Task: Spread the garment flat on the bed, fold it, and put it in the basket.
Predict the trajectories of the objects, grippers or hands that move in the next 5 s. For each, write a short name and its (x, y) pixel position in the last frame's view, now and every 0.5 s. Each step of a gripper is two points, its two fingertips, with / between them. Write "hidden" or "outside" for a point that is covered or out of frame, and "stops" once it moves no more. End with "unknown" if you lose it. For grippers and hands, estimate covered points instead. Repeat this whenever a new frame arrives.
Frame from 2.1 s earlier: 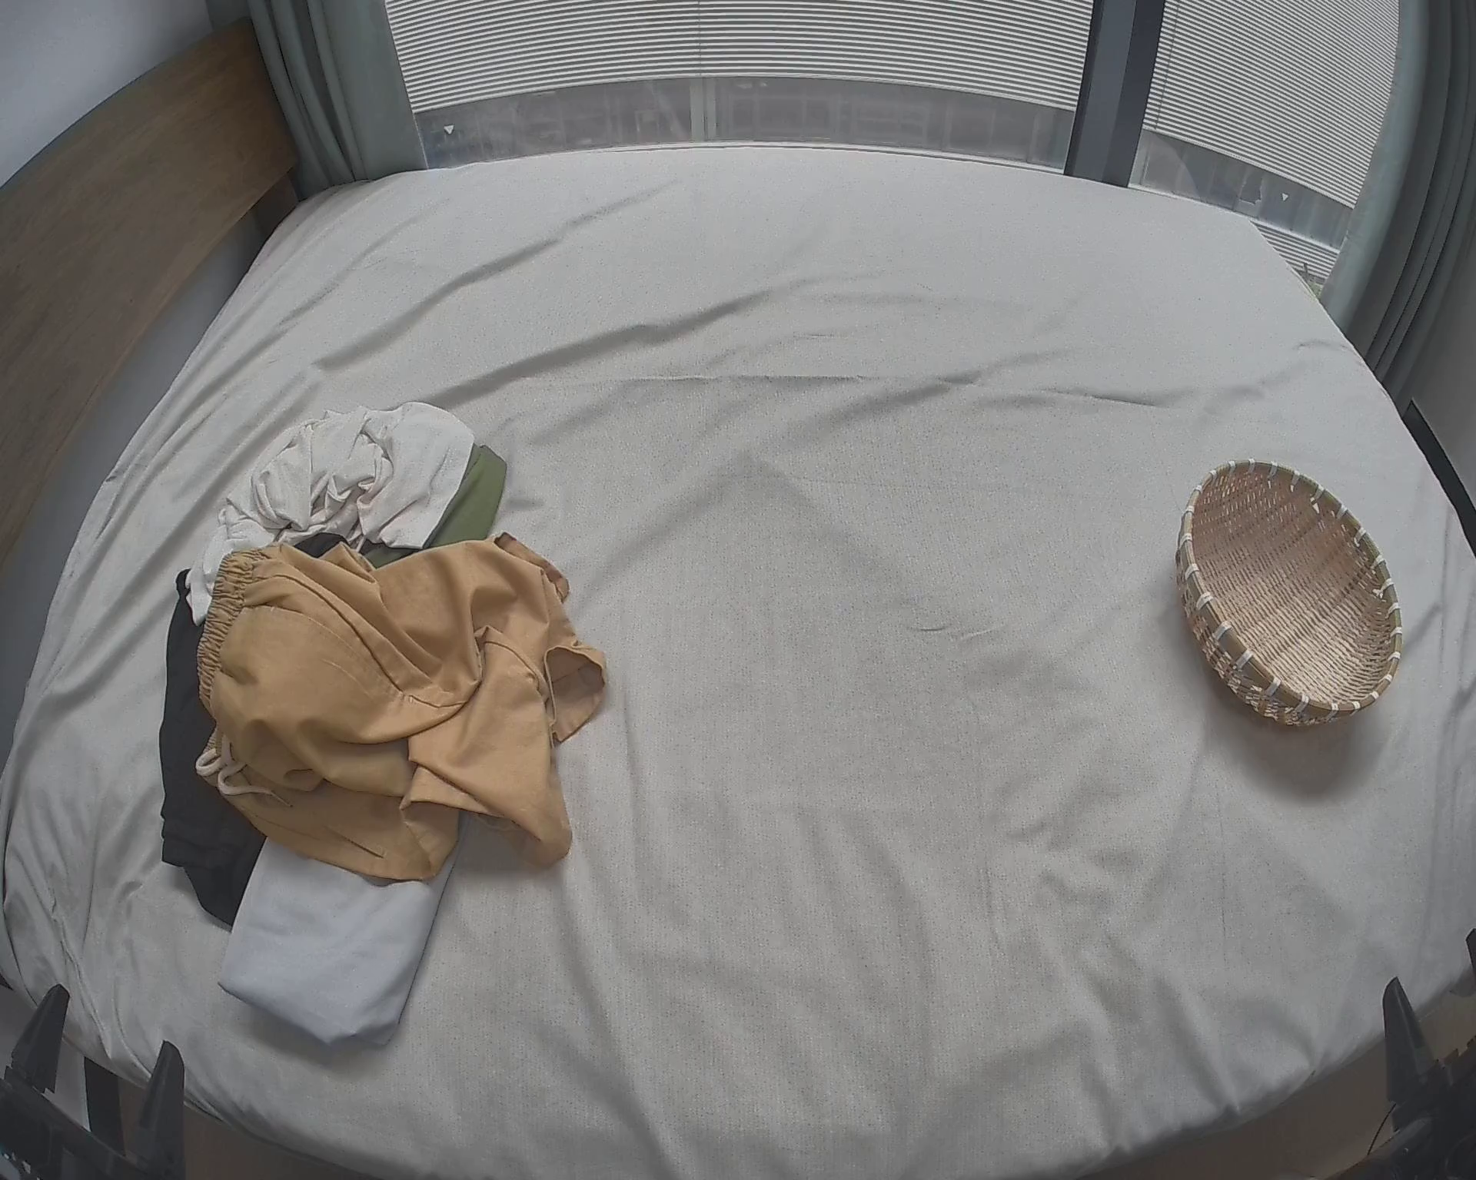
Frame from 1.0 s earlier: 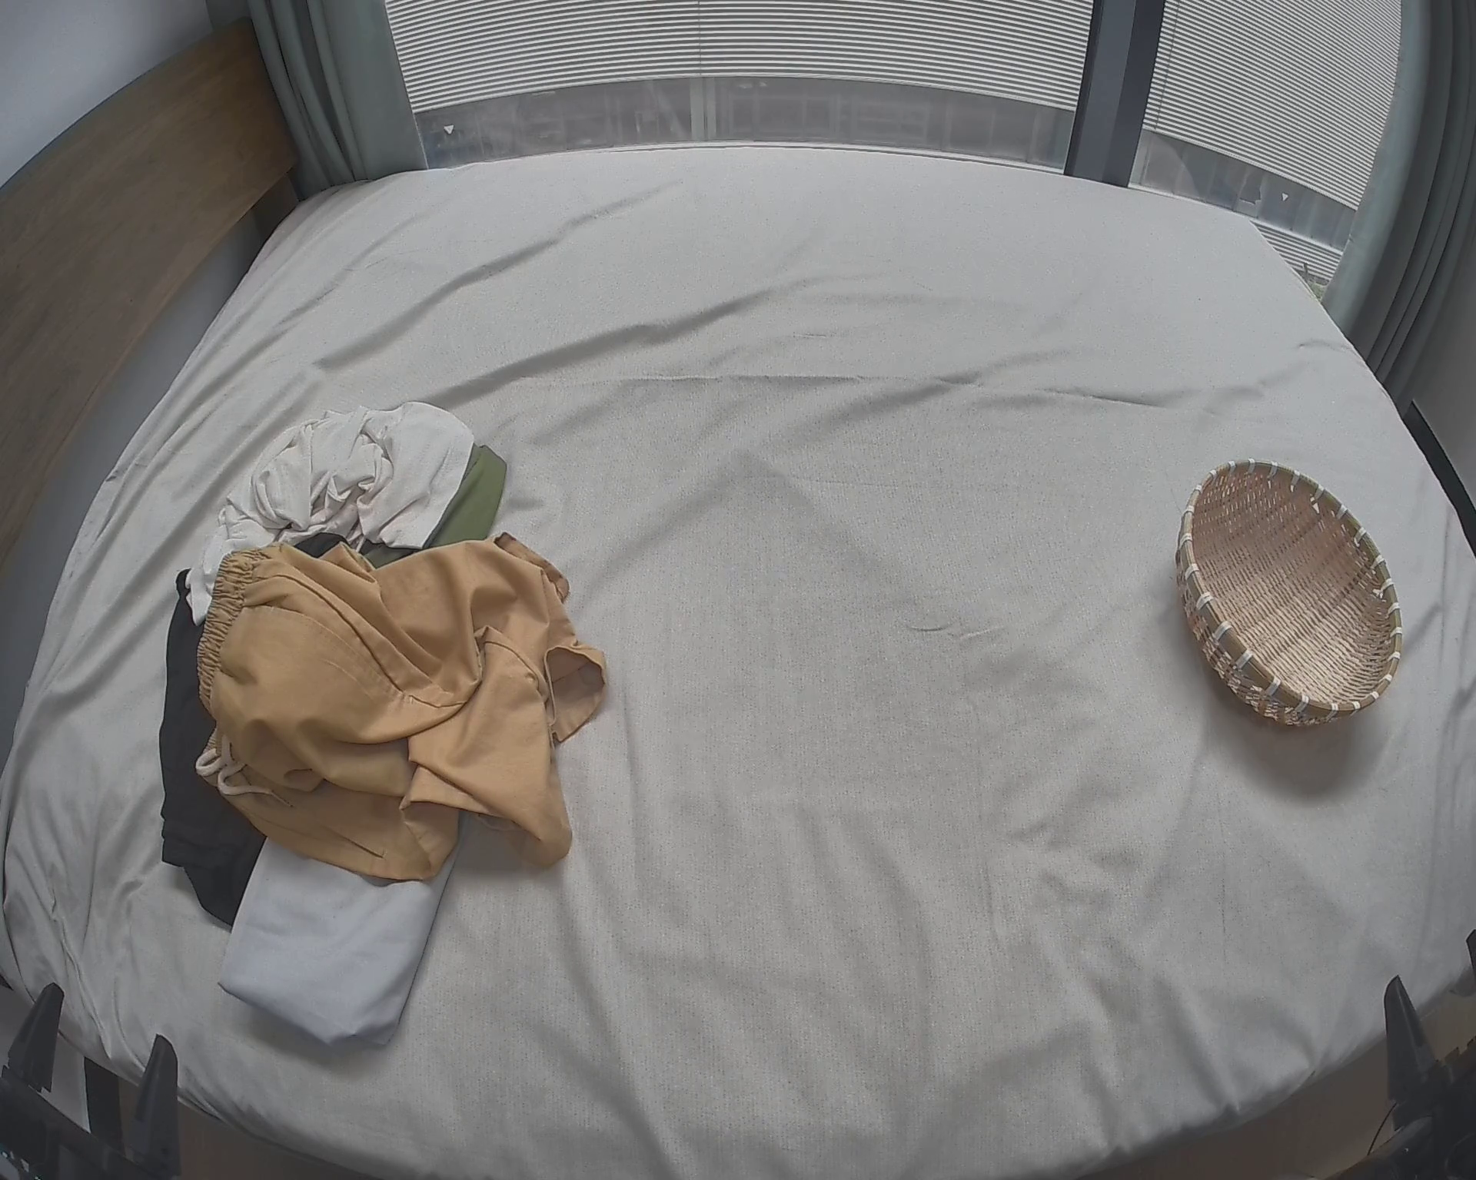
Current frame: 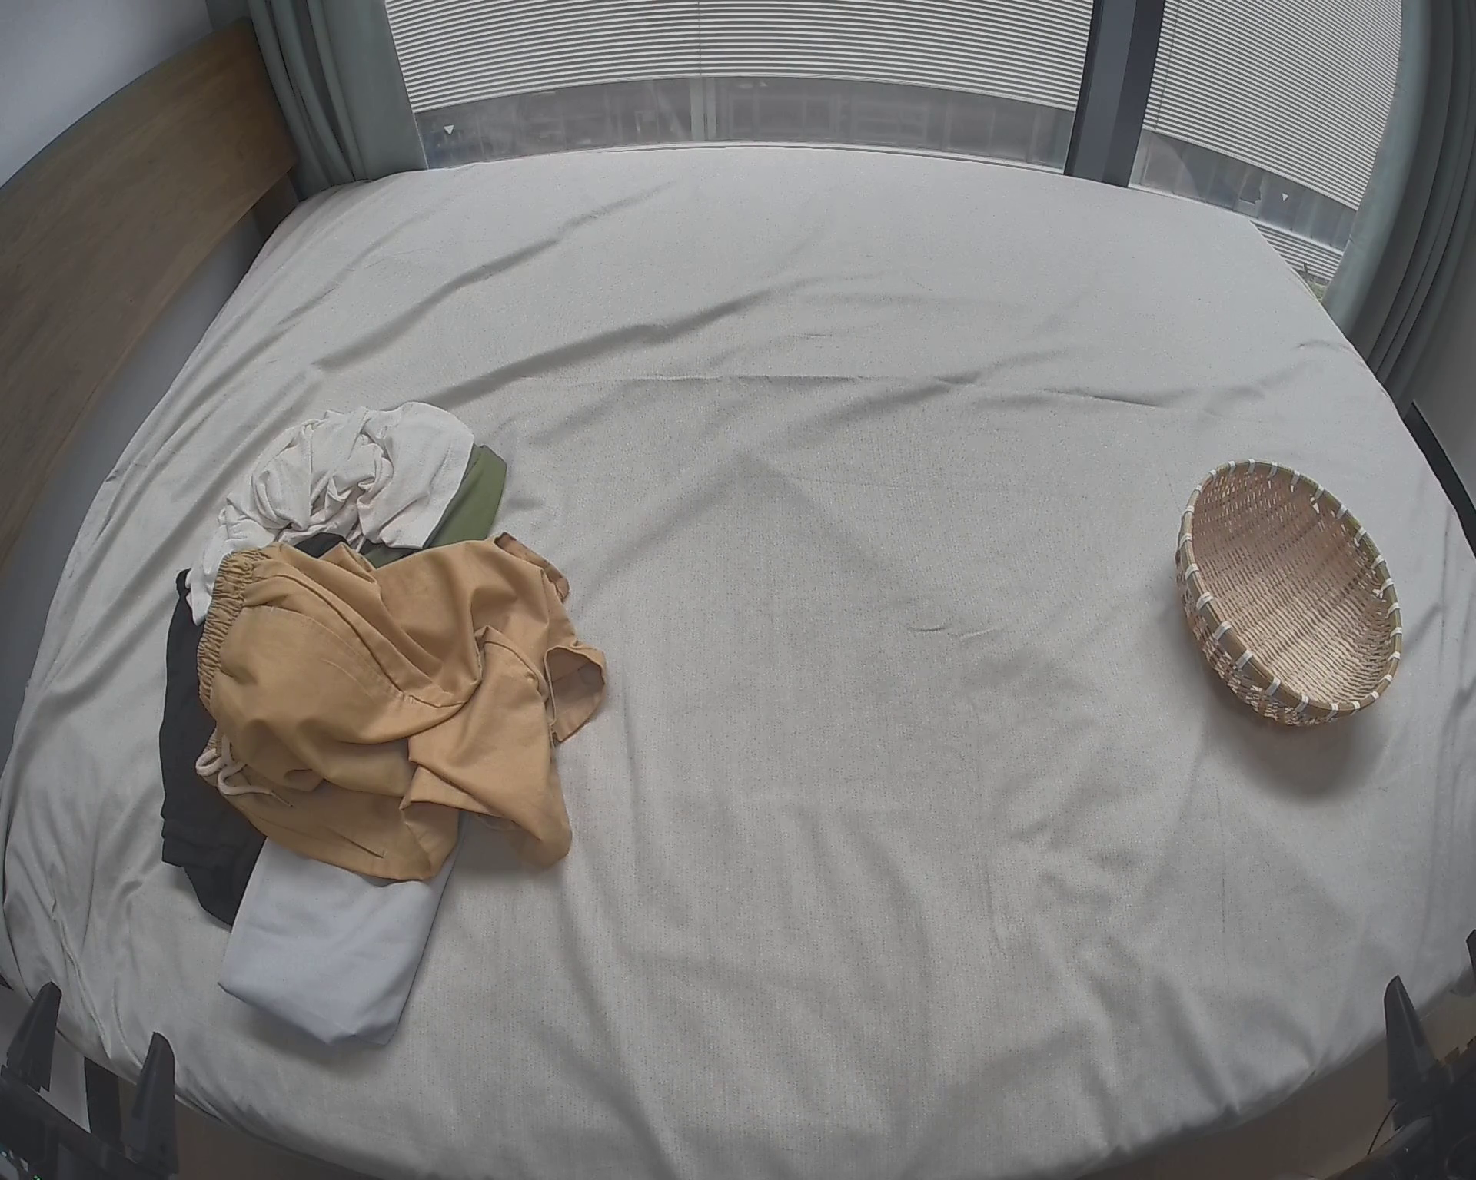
robot's left gripper: (58, 985)/(158, 1035) (57, 985)/(157, 1035) (56, 985)/(156, 1034) (60, 986)/(161, 1039) outside/(14, 924) (23, 870)/(83, 883) (36, 695)/(99, 644) (100, 689)/(143, 634) (151, 641)/(189, 593) (204, 592)/(236, 535) (229, 583)/(262, 531)

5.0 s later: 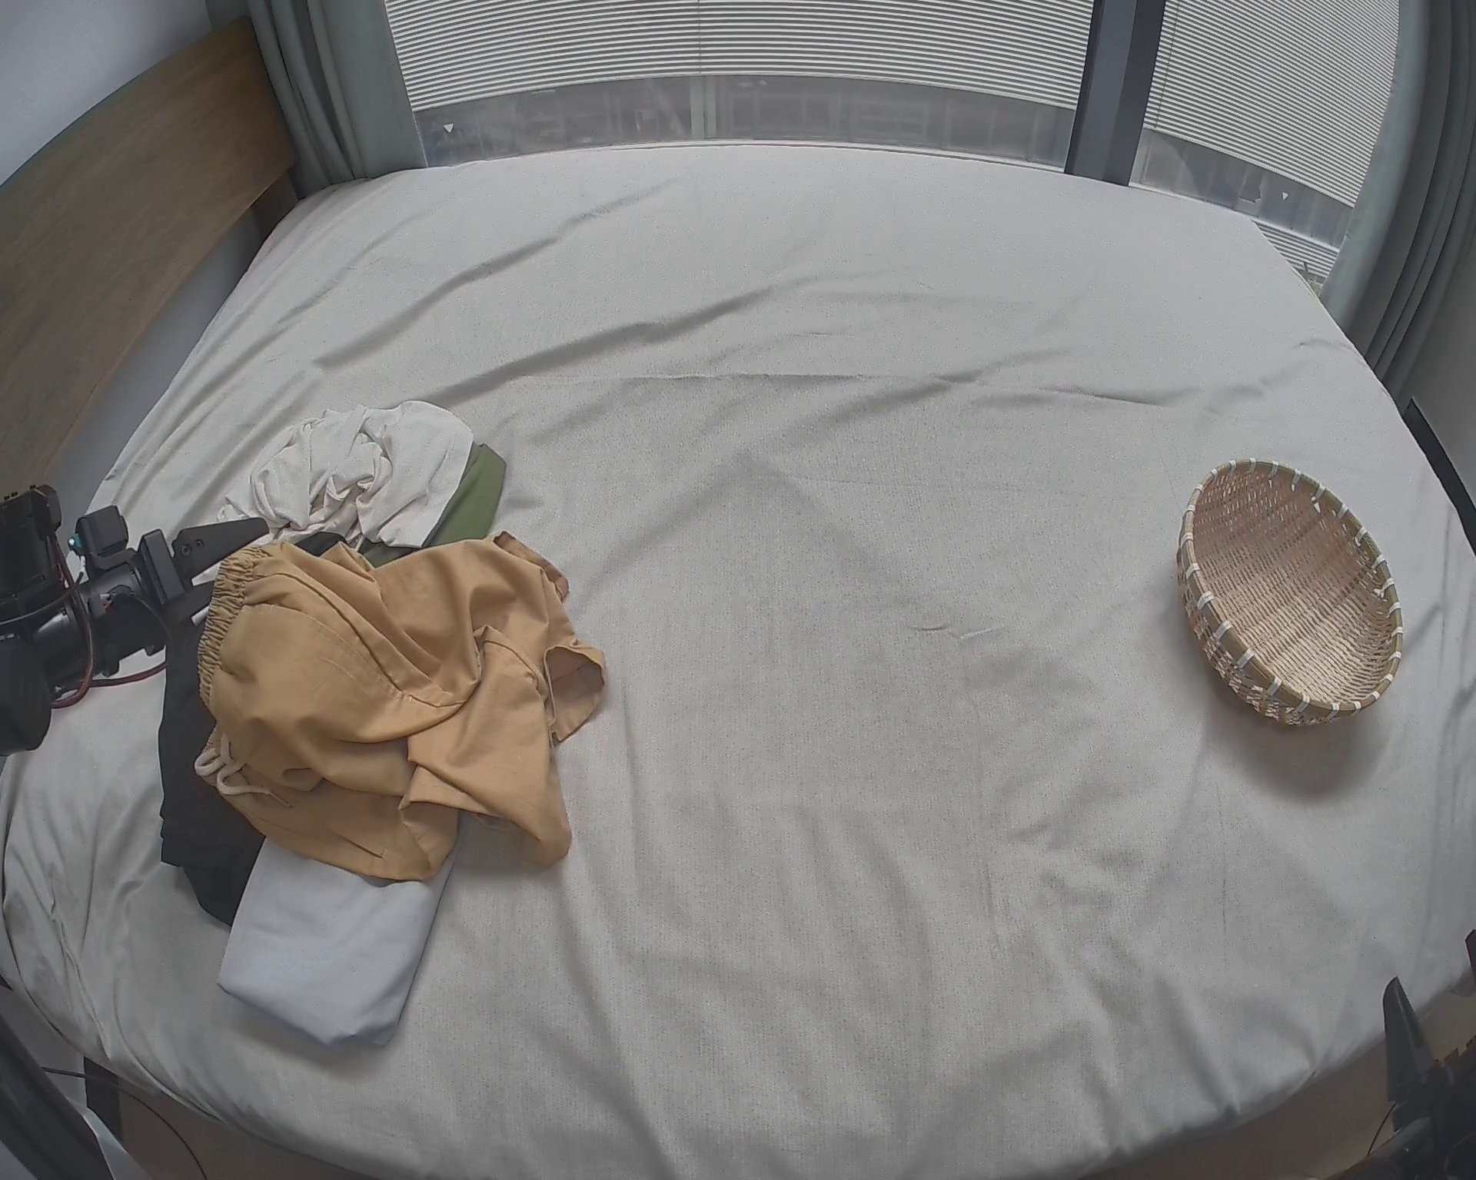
tan drawstring shorts: (397, 698) (399, 698) (400, 698) (401, 698) (401, 698) (401, 698) (408, 701) (441, 709) (524, 709) (613, 721) (628, 760)
robot's left gripper: (229, 583)/(262, 531) (253, 596)/(290, 552) (276, 596)/(279, 595) (265, 604)/(302, 585) (284, 584)/(310, 568) (299, 598)/(301, 597) (342, 631)/(343, 630) (481, 579)/(483, 578) (639, 514)/(642, 512) (652, 406)/(655, 400) (658, 563)/(662, 560)

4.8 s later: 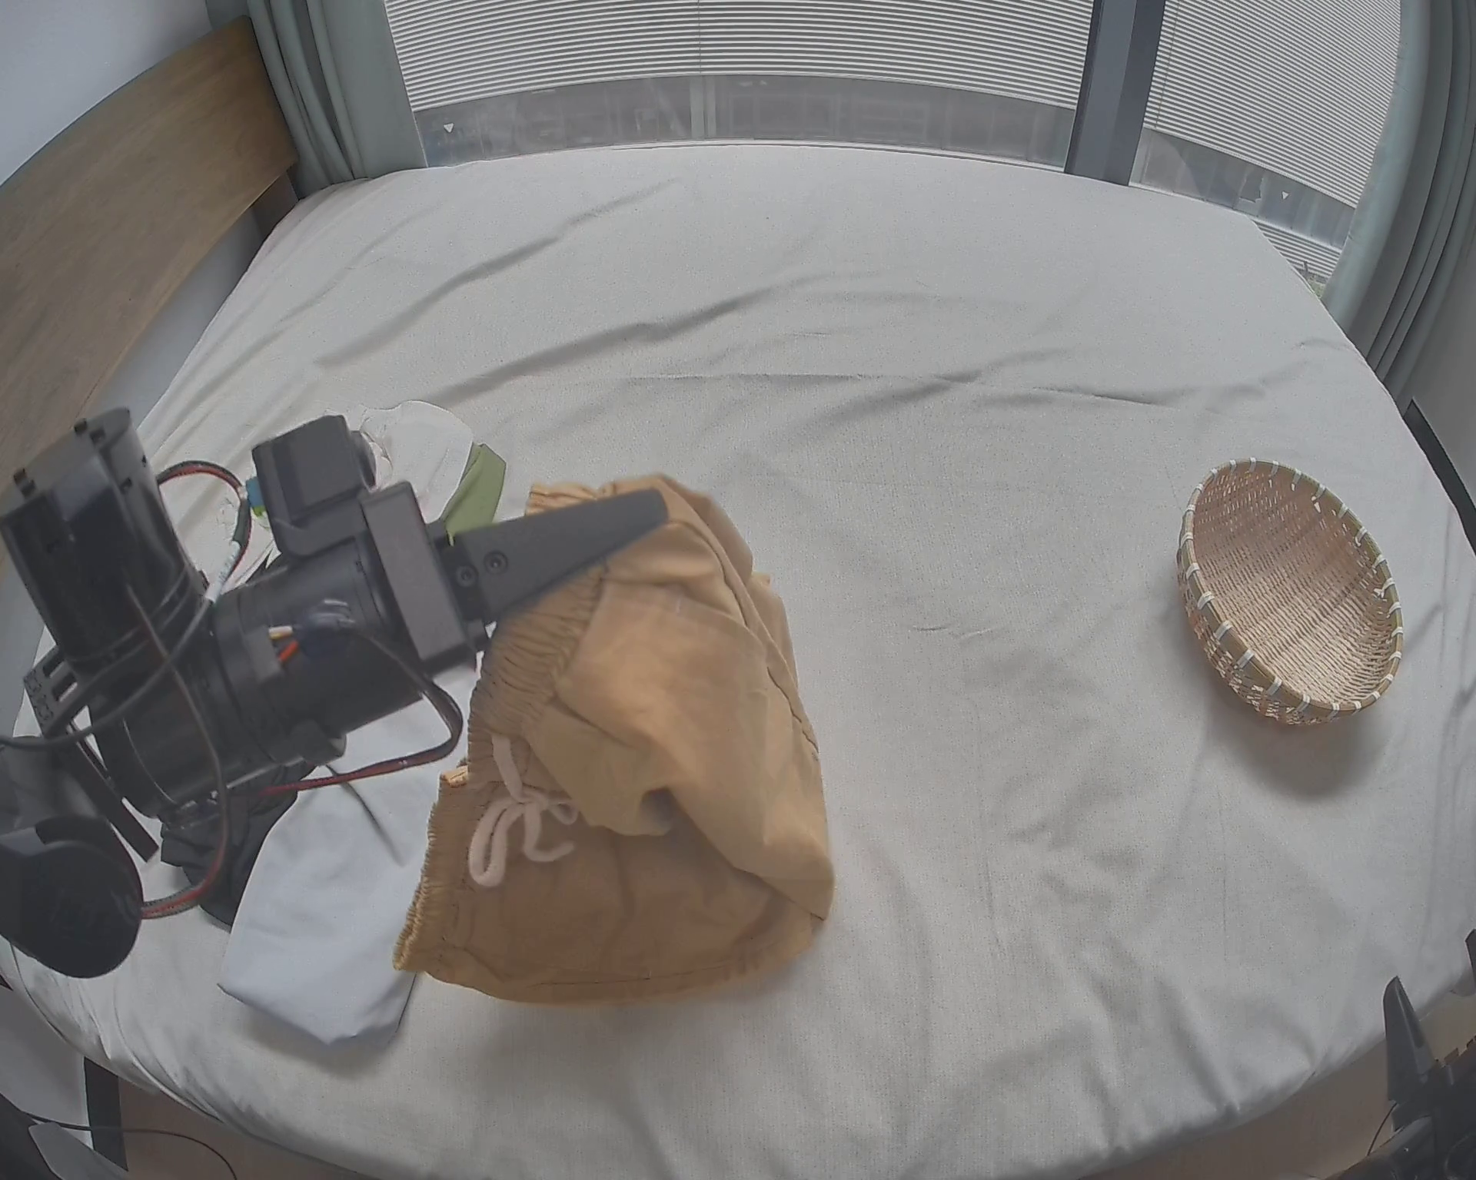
tan drawstring shorts: (630, 763) (626, 755) (623, 748) (621, 717) (638, 654) (685, 714) (707, 752) (712, 764) (700, 750) (689, 736) (681, 730)
robot's left gripper: (655, 520)/(659, 517) (628, 541)/(632, 539) (604, 480)/(607, 477) (600, 398)/(603, 394) (720, 198)/(722, 186) (731, 457)/(734, 450) (766, 544)/(771, 540) (781, 563)/(786, 559) (731, 514)/(735, 510) (691, 485)/(694, 481) (661, 469)/(664, 465)
robot's right gripper: (1402, 973)/(1474, 929) (1401, 973)/(1474, 929) (1428, 949)/outside (1429, 897)/outside (1395, 868)/(1460, 816) (1384, 863)/(1450, 812) (1386, 808)/(1448, 762) (1337, 745)/(1375, 744) (1190, 762)/(1243, 774) (1024, 742)/(1093, 775) (913, 748)/(992, 780)

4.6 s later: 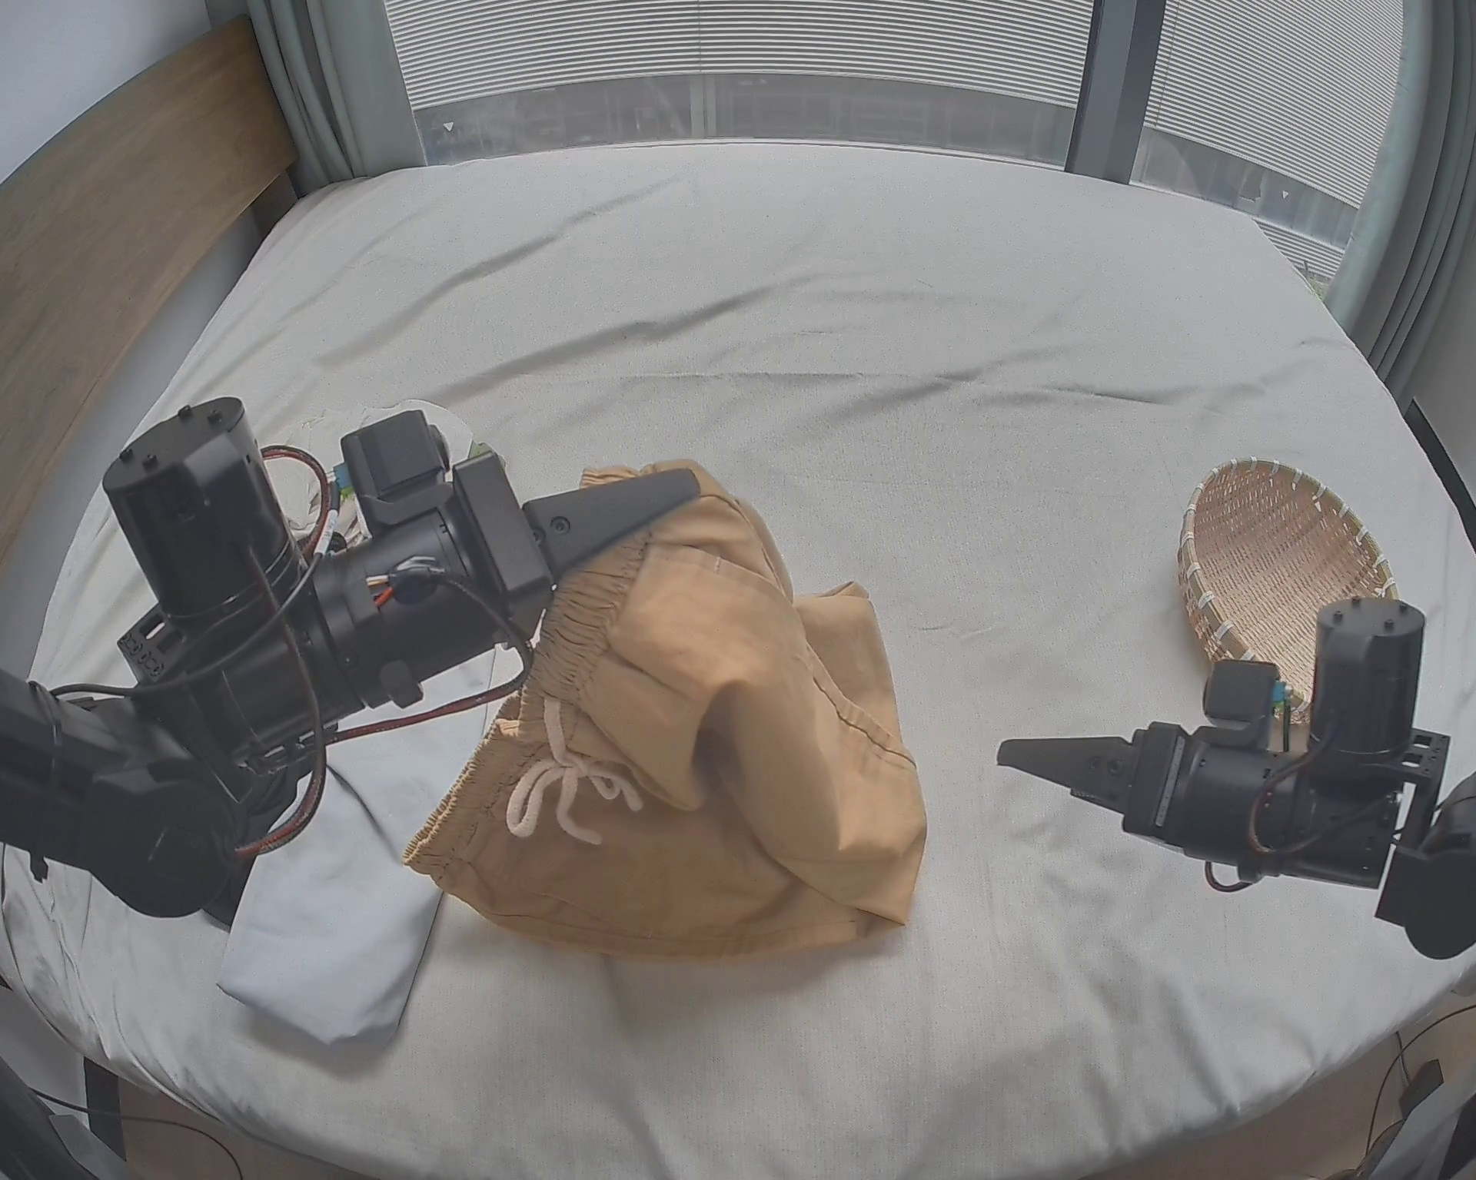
tan drawstring shorts: (687, 733) (680, 729) (672, 725) (664, 721) (780, 674) (825, 687) (776, 775) (762, 787) stops
robot's left gripper: (683, 481)/(687, 477) (658, 466)/(661, 461) (632, 452)/(636, 448) (622, 459)/(625, 454) (635, 439)/(637, 434) (629, 539)/(632, 534) (541, 573)/(544, 568) (527, 551)/(529, 547) (556, 552)/(559, 547) stops
robot's right gripper: (998, 741)/(1071, 775) (896, 743)/(973, 778) (830, 771)/(907, 806) (868, 770)/(872, 771) (1048, 600)/(1050, 604) (1096, 661)/(1100, 664) (1011, 749)/(1082, 777) (1028, 750)/(1098, 785) (996, 769)/(1042, 808) (1064, 719)/(1065, 721) (1090, 725)/(1104, 739)

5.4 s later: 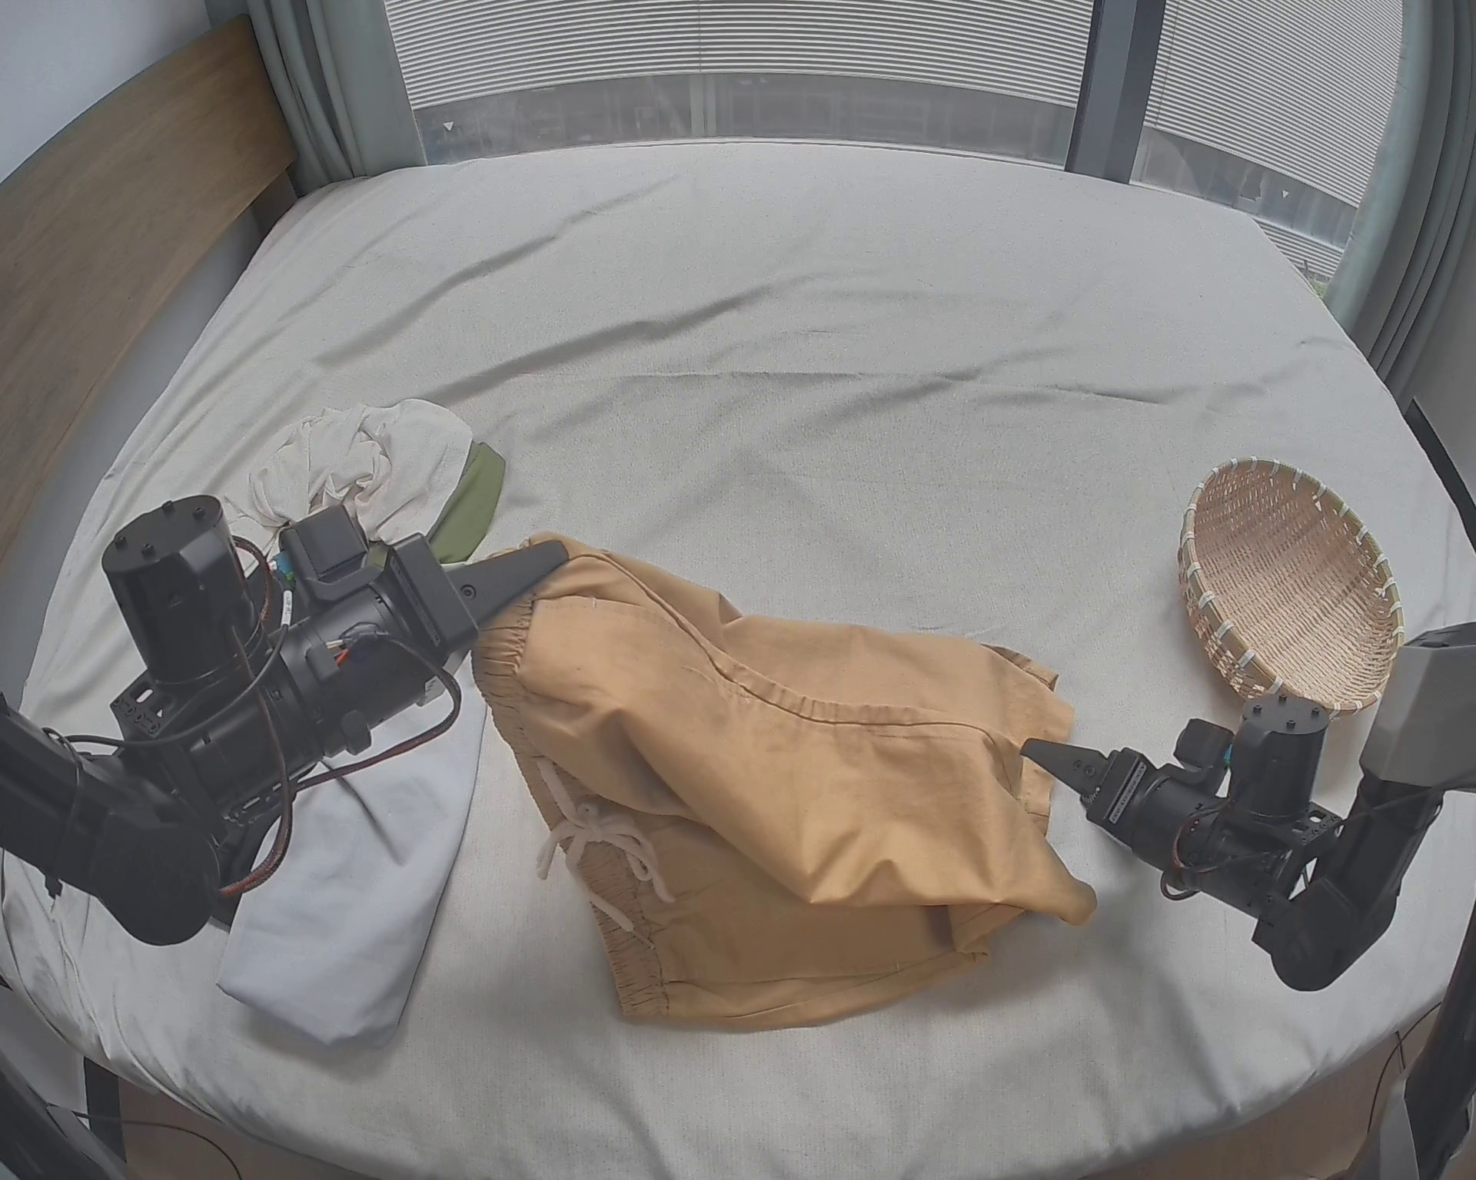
tan drawstring shorts: (770, 788) (767, 785) (763, 767) (733, 749) (743, 761) stops
robot's left gripper: (556, 553)/(560, 549) (555, 551)/(558, 547) (529, 507)/(532, 503) (510, 501)/(514, 497) (524, 536)/(527, 533) (524, 531)/(528, 527) stops
robot's right gripper: (1029, 739)/(1086, 784) (1030, 751)/(1036, 756) (1090, 697)/(1092, 700) (1140, 689)/(1142, 691) (1064, 730)/(1105, 779) (993, 754)/(1037, 802) (985, 712)/(1018, 768) (1016, 662)/(1041, 722) (1024, 678)/(1046, 736) (994, 675)/(1021, 732) (1005, 704)/(1006, 708)

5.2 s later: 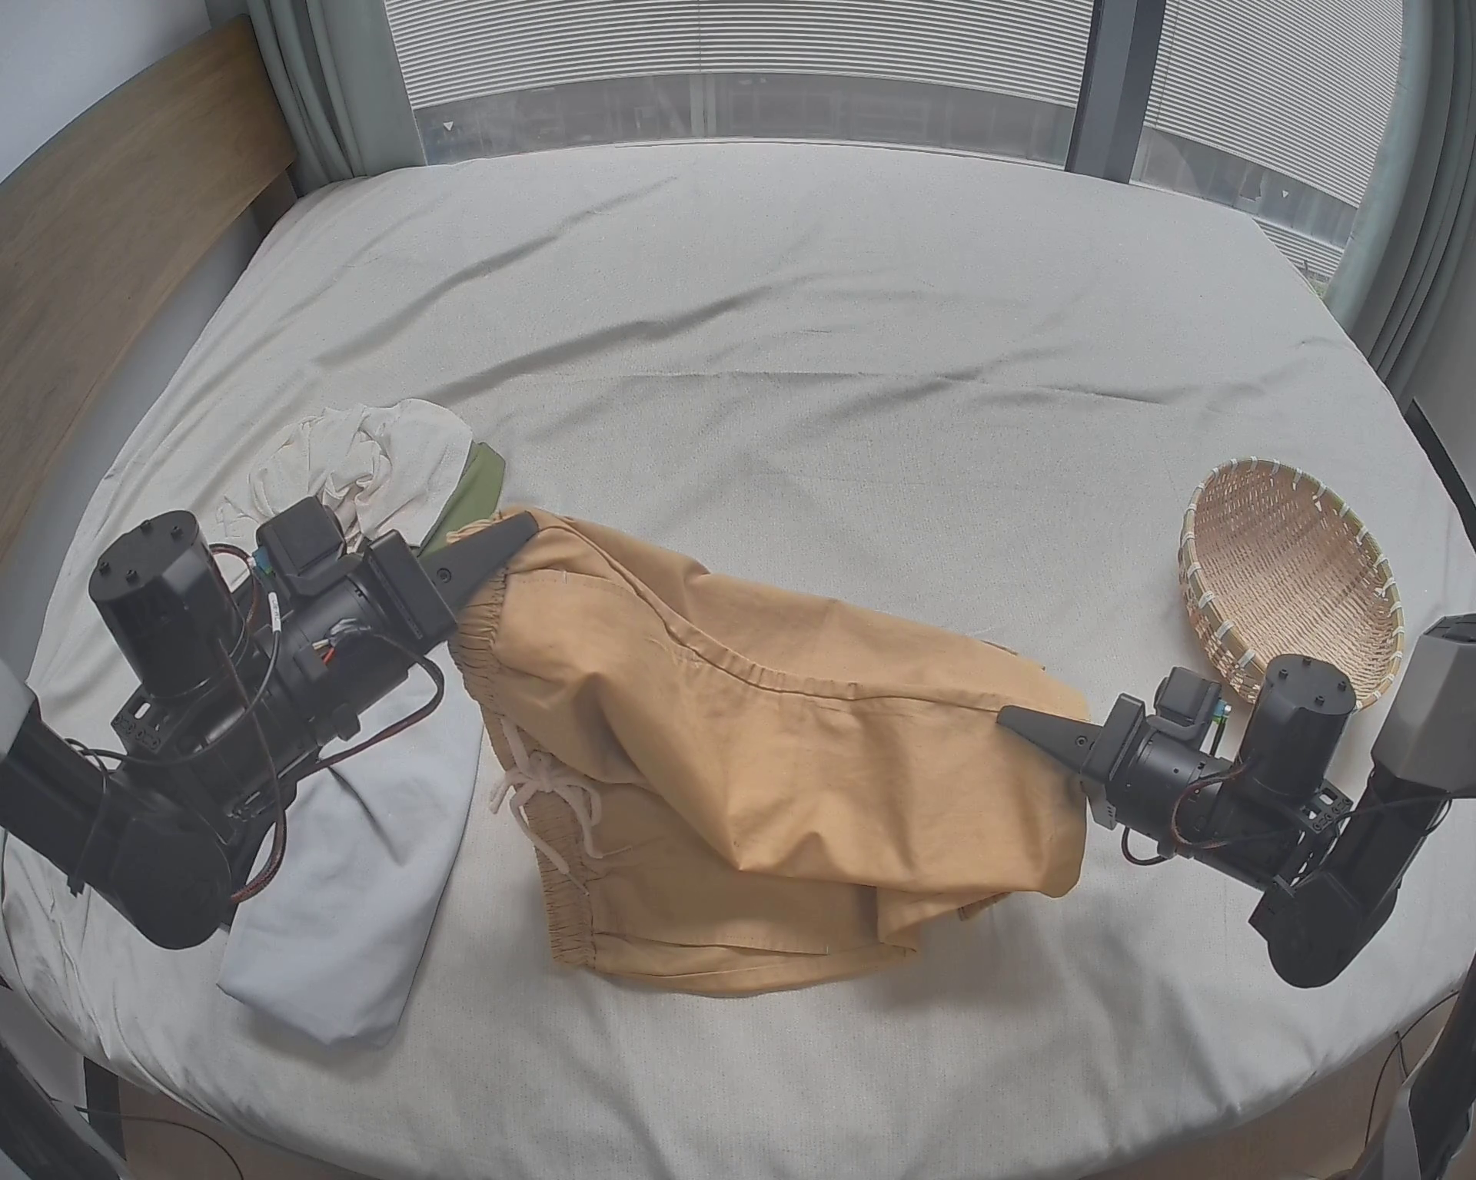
tan drawstring shorts: (750, 754) (774, 757) (794, 748) (796, 716) (815, 667) (797, 659) (780, 654) (767, 647) (754, 641) (745, 629) (726, 645)
robot's left gripper: (526, 527)/(530, 524) (554, 582)/(556, 581) (484, 595)/(486, 593) (405, 532)/(406, 529) (354, 508)/(355, 504) (343, 437)/(342, 432) (337, 371)/(335, 365) (398, 399)/(398, 394) (469, 355)/(471, 349) (468, 334)/(470, 329) (476, 388)/(506, 323)
robot's right gripper: (1009, 703)/(1010, 705) (1084, 621)/(1084, 624) (1154, 606)/(1155, 609) (1267, 482)/(1267, 486) (1380, 408)/(1379, 412) (1371, 462)/(1370, 466) (1360, 484)/(1360, 488) (1239, 462)/(1240, 466) (1168, 437)/(1170, 441) (1112, 389)/(1114, 392) (1066, 356)/(1102, 400)

